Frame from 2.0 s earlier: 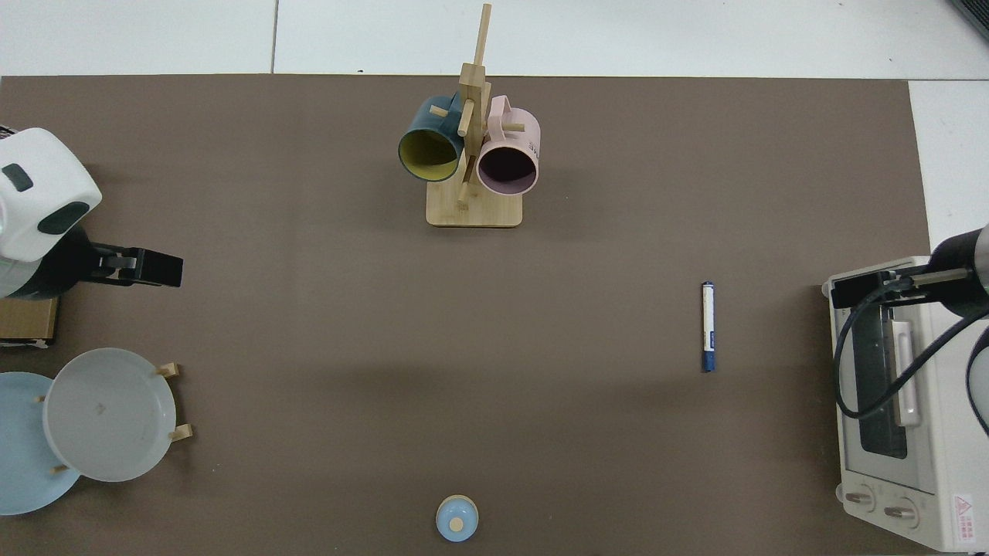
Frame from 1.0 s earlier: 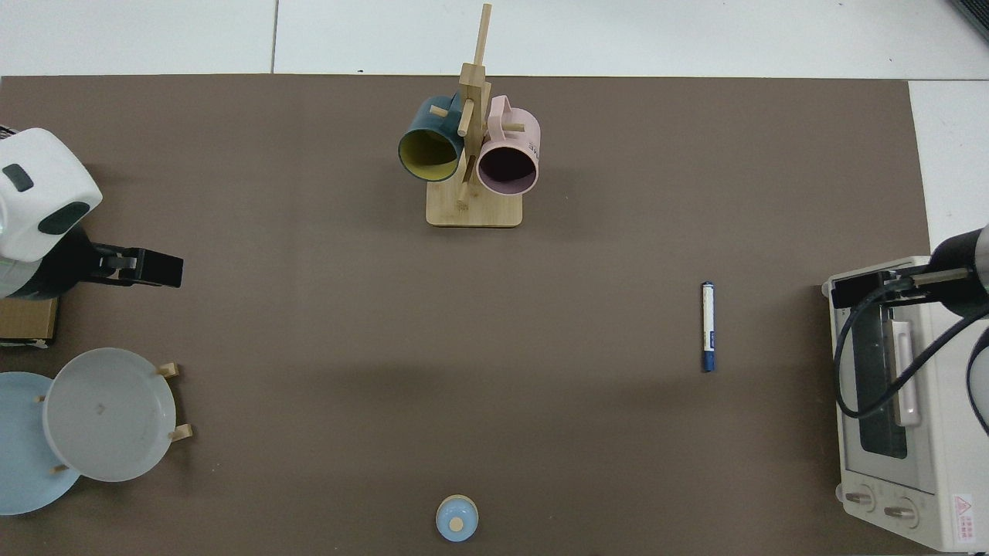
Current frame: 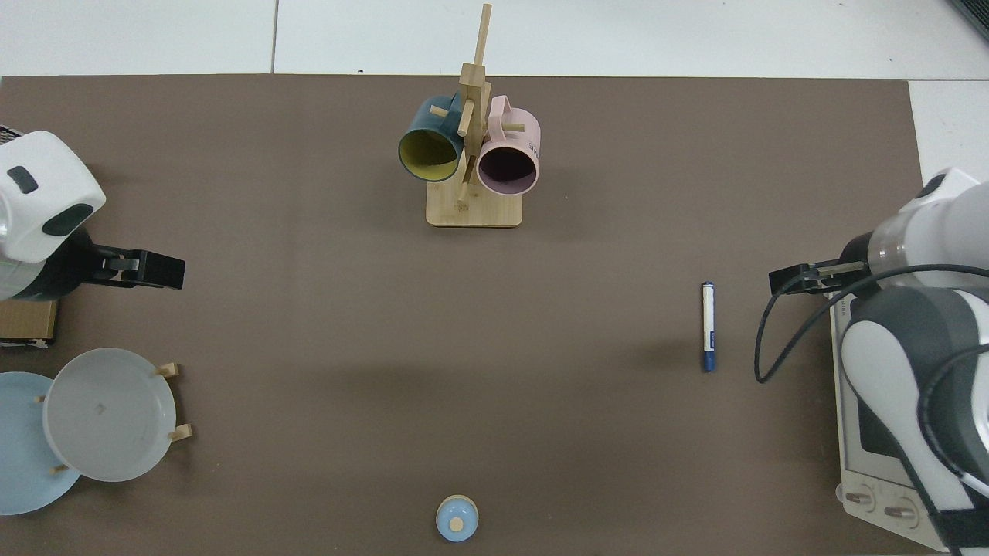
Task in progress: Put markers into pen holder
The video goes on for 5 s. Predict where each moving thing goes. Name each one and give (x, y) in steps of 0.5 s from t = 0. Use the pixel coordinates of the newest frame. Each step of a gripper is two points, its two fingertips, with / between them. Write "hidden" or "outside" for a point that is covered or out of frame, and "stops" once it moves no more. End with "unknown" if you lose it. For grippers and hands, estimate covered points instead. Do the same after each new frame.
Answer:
white marker with blue cap: (708, 326) (708, 326) (708, 326) (708, 326) (711, 326) (708, 327) (650, 308) (622, 304) (530, 320) (494, 325) (407, 311)
robot's left gripper: (178, 280)/(94, 274) (178, 280)/(94, 275) (179, 281)/(95, 276) (179, 281)/(95, 276) (179, 281)/(95, 276) (179, 282)/(96, 277) (178, 292)/(100, 268) (182, 305)/(132, 243) (214, 322)/(191, 248) (263, 366)/(247, 290) (332, 393)/(314, 309)
robot's right gripper: (810, 275)/(747, 279) (762, 287)/(705, 289) (743, 305)/(691, 303) (737, 308)/(689, 306) (722, 306)/(702, 305) (705, 306)/(697, 304) (664, 286)/(655, 281) (618, 282)/(609, 274) (556, 304)/(549, 292) (519, 306)/(514, 293) (446, 313)/(444, 299)

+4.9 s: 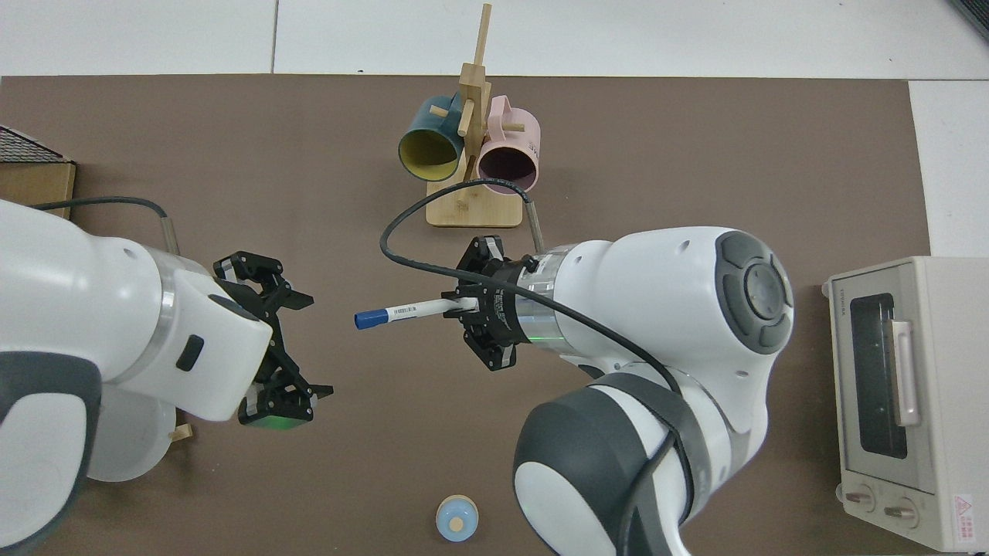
white marker with blue cap: (411, 312) (391, 309) (391, 310) (393, 315) (382, 316) (298, 299) (124, 276) (42, 276) hidden hidden hidden
robot's left gripper: (322, 388)/(304, 306) (356, 402)/(342, 316) (369, 373)/(356, 302) (360, 331)/(357, 314) (358, 332)/(354, 316) (254, 310)/(249, 295) (47, 298)/(39, 283) outside outside outside outside
robot's right gripper: (453, 313)/(451, 299) (427, 315)/(426, 301) (427, 313)/(427, 300) (425, 320)/(424, 307) (427, 322)/(425, 301) (441, 342)/(434, 270) (527, 359)/(486, 296) (693, 321)/(631, 279) (813, 286)/(741, 267) (835, 271)/(758, 275) (842, 267)/(766, 277)

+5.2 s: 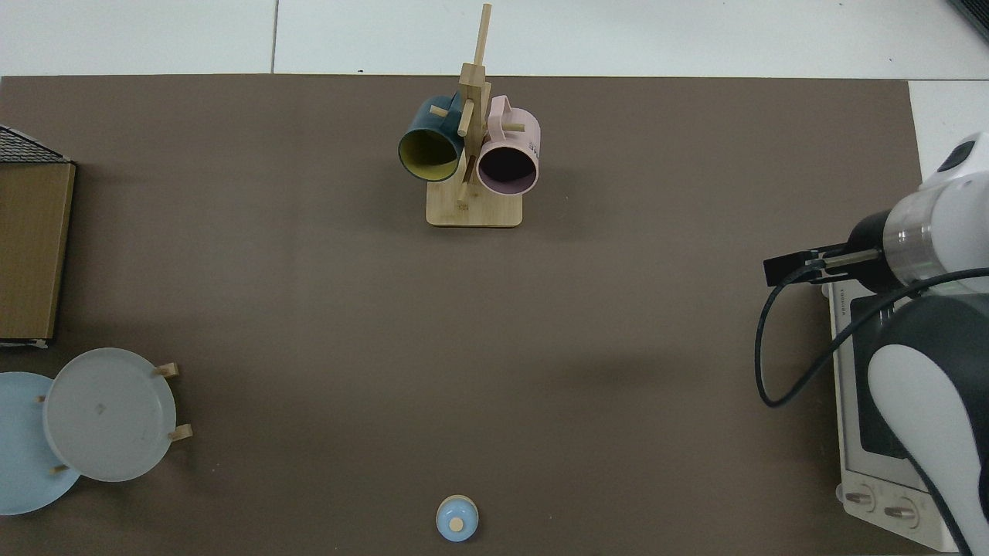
robot's left gripper: outside outside outside outside outside (113, 300)/(78, 236) (191, 292)/(126, 259) (181, 277)/(102, 264) (138, 302)/(54, 295) (147, 306)/(61, 297) (162, 278)/(80, 269)
robot's right gripper: (857, 266)/(781, 275) (870, 264)/(794, 271) (870, 266)/(794, 273) (871, 272)/(795, 279) (871, 270)/(795, 281) (869, 274)/(793, 285) (868, 303)/(793, 314) (877, 305)/(800, 317) stops

